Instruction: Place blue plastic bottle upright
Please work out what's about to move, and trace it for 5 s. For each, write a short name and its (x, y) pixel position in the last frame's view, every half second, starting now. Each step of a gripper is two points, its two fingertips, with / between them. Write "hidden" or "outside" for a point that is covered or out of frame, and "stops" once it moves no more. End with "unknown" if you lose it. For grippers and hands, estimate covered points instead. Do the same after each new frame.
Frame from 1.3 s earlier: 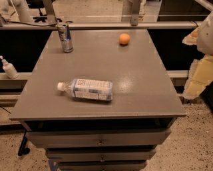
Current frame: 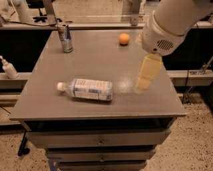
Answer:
clear plastic bottle with blue label: (87, 90) (87, 90) (87, 90) (87, 90) (87, 90) (88, 83) (92, 71) (94, 54) (93, 43) (84, 42) (79, 48)
robot gripper with yellow fingers: (138, 91)/(137, 40) (107, 97)/(109, 46) (82, 103)/(87, 52) (75, 107)/(80, 59) (78, 107)/(80, 65) (82, 95)/(83, 75) (86, 80)/(87, 62) (86, 62)/(88, 46) (82, 49)/(85, 35) (73, 48)/(78, 34) (67, 53)/(74, 40)

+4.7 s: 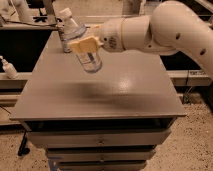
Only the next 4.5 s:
clear plastic bottle with blue label: (82, 42) (77, 51) (76, 59) (77, 65) (78, 68) (79, 67) (83, 68) (83, 67) (78, 67) (84, 67)
robot gripper with yellow fingers: (70, 47)/(76, 34) (66, 55)/(73, 43) (65, 64)/(72, 51) (66, 70)/(73, 55) (67, 72)/(74, 58) (67, 75)/(76, 57) (66, 82)/(82, 53) (69, 89)/(90, 54) (71, 89)/(92, 55) (74, 89)/(95, 54)

